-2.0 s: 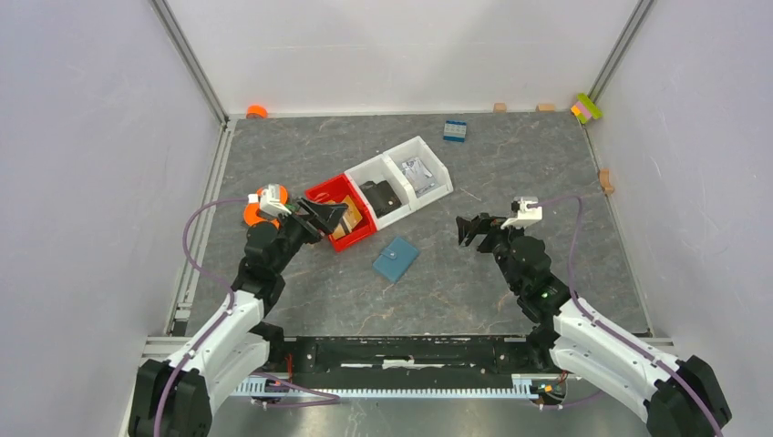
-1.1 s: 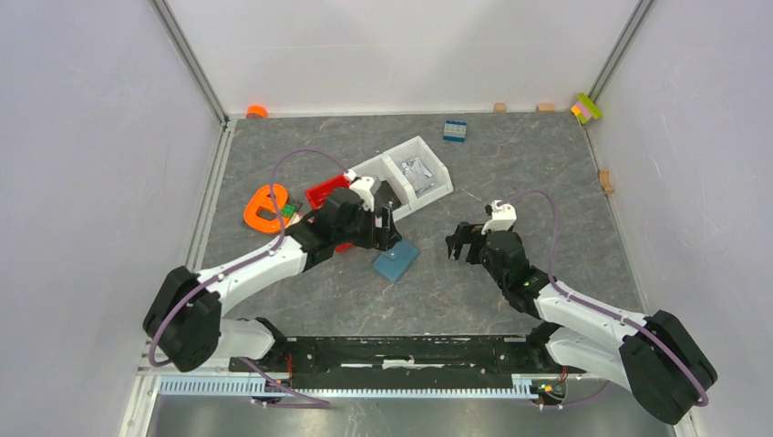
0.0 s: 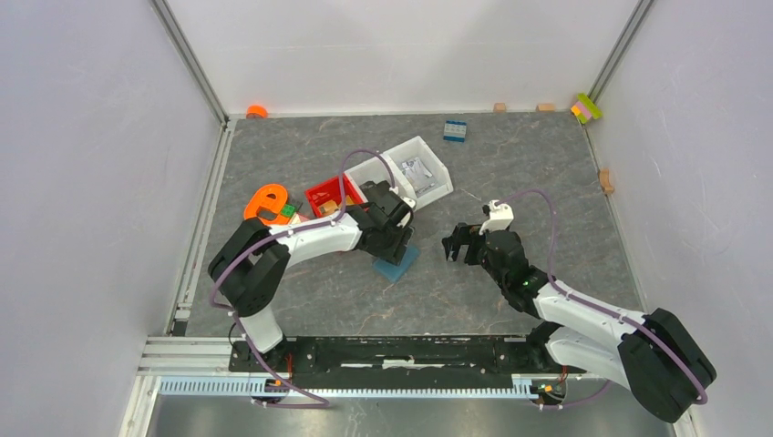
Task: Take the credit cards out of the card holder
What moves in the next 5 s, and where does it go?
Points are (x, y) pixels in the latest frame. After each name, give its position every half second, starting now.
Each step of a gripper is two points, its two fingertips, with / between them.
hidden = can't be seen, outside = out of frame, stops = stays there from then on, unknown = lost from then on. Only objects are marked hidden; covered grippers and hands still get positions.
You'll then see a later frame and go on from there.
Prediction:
robot's left gripper: (379, 252)/(398, 261) (388, 252)/(390, 253) (384, 247)/(394, 250) (385, 249)/(405, 256) (395, 251)/(400, 253) (398, 244)/(398, 244) (401, 243)/(401, 243) (393, 242)/(393, 242) (395, 245)/(402, 248) (388, 248)/(409, 256) (385, 250)/(405, 261)
robot's right gripper: (445, 238)/(475, 237) (441, 243)/(470, 240) (429, 249)/(456, 244) (421, 257)/(445, 249) (420, 257)/(444, 250) (420, 255)/(444, 247) (423, 248)/(447, 240) (417, 253)/(432, 246) (414, 256)/(416, 255) (411, 250)/(413, 249) (408, 248)/(411, 246)

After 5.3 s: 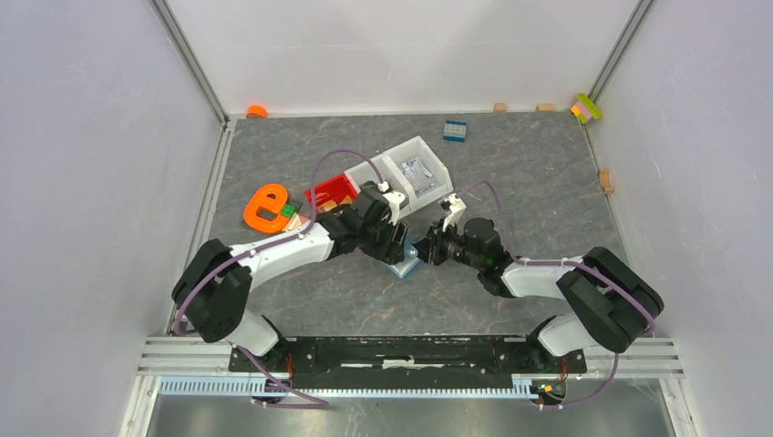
blue card holder: (405, 256) (402, 250) (405, 243) (411, 231) (411, 224) (412, 225) (414, 227) (414, 228) (416, 230) (419, 232) (422, 234)
robot's left gripper: (386, 250)/(403, 258) (395, 252)/(395, 252) (398, 247)/(398, 247) (397, 235)/(397, 235) (396, 233)/(396, 233) (398, 238)/(398, 238) (400, 239)/(400, 239) (401, 240)/(401, 240) (403, 244)/(403, 244) (403, 242)/(403, 242) (406, 242)/(409, 242)
robot's right gripper: (407, 247)/(410, 246) (414, 243)/(429, 237) (423, 246)/(447, 240) (437, 244)/(460, 239) (439, 239)/(460, 234) (440, 237)/(458, 231) (430, 246)/(445, 238) (426, 248)/(434, 237) (426, 246)/(436, 238) (429, 245)/(430, 243) (437, 240)/(438, 239)

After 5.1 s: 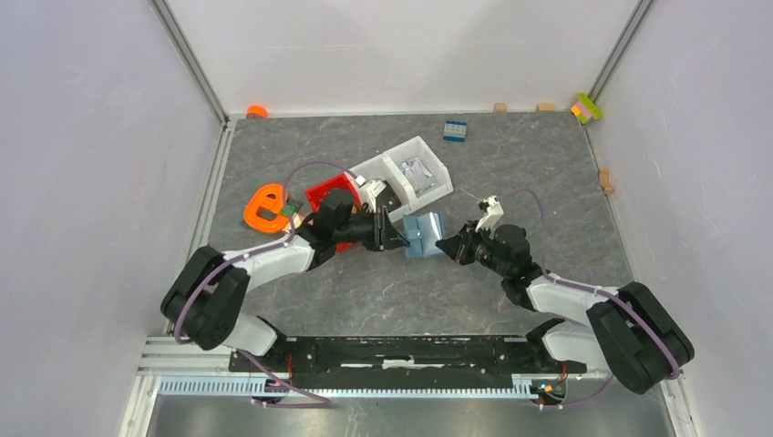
robot's left gripper: (406, 243)/(409, 244) (401, 254)/(415, 254) (397, 245)/(412, 246) (385, 239)/(407, 242) (363, 222)/(382, 229) (381, 229)/(395, 236) (357, 220)/(372, 226) (396, 237)/(412, 243) (404, 243)/(416, 245) (411, 251)/(411, 251) (410, 254)/(410, 254)
robot's right gripper: (438, 242)/(439, 241) (438, 245)/(440, 244) (438, 244)/(441, 244) (444, 242)/(445, 242) (450, 235)/(451, 235) (451, 234)/(452, 234) (452, 233)/(453, 233) (451, 234)/(452, 233) (443, 244)/(444, 243) (432, 246)/(441, 243) (432, 246)/(442, 243)

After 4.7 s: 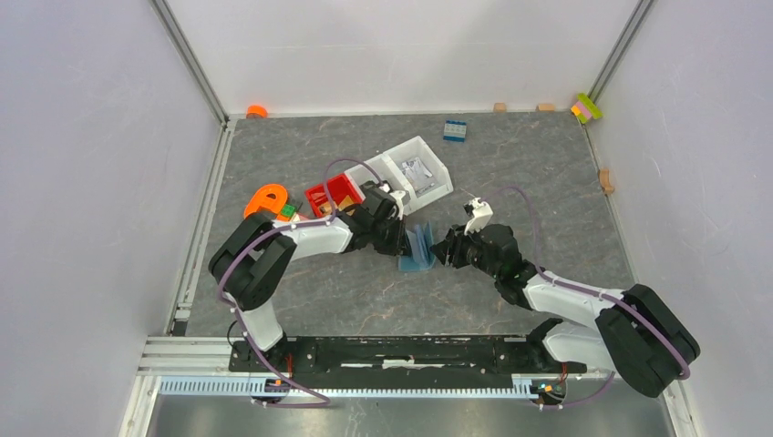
robot's left gripper: (408, 254)/(408, 254) (415, 253)/(415, 253) (415, 256)/(415, 256) (416, 257)/(416, 257) (416, 256)/(416, 256) (415, 255)/(415, 255) (414, 256)/(414, 256) (415, 254)/(415, 254) (412, 256)/(417, 257) (405, 249)/(423, 255) (404, 251)/(424, 257)
robot's right gripper: (432, 246)/(442, 244) (430, 246)/(443, 243) (424, 251)/(443, 245) (417, 257)/(436, 249) (421, 251)/(431, 247) (428, 243)/(438, 241) (430, 244)/(443, 241) stops

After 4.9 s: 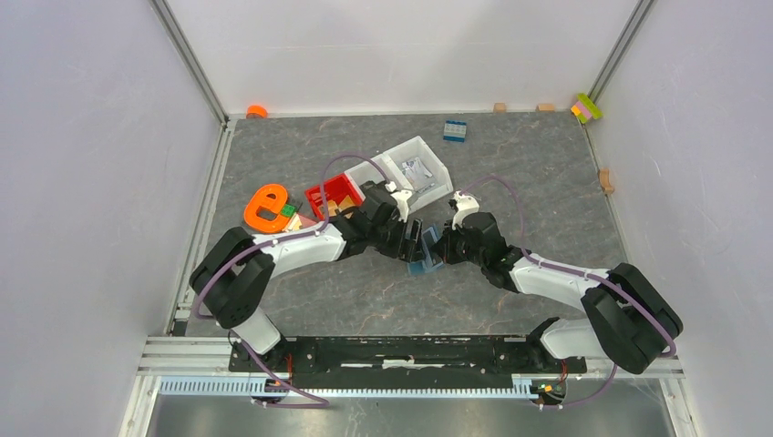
robot's left gripper: (404, 250)/(424, 257) (401, 249)/(414, 252) (398, 247)/(418, 250) (406, 247)/(423, 251) (409, 251)/(414, 252) (409, 248)/(409, 248) (408, 241)/(418, 243) (413, 243)/(414, 243) stops
robot's right gripper: (436, 246)/(436, 246) (437, 245)/(437, 245) (438, 245)/(438, 245) (436, 245)/(436, 245) (441, 247)/(441, 247) (439, 244)/(439, 244) (438, 245)/(438, 245) (439, 243)/(441, 242) (445, 237)/(454, 235) (433, 239)/(441, 234) (427, 247)/(431, 244)

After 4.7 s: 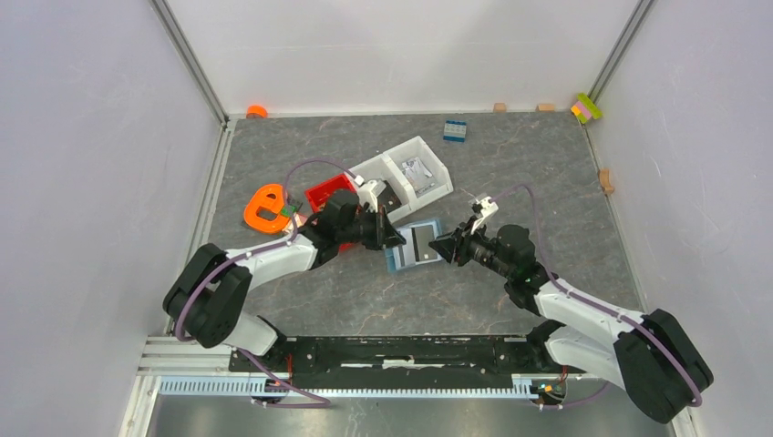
white credit card with dark stripe: (420, 244) (420, 244) (420, 244) (420, 244) (422, 245) (426, 245) (424, 248) (424, 248) (433, 243) (439, 240) (442, 211)
robot's right gripper: (430, 242)/(435, 239) (426, 243)/(431, 240) (423, 244)/(426, 239) (422, 244)/(424, 242) (427, 244)/(427, 244) (435, 241)/(435, 241) (429, 248)/(430, 244) (429, 247)/(429, 247) (441, 239)/(441, 239) (445, 241)/(445, 241) (457, 225)/(457, 225)

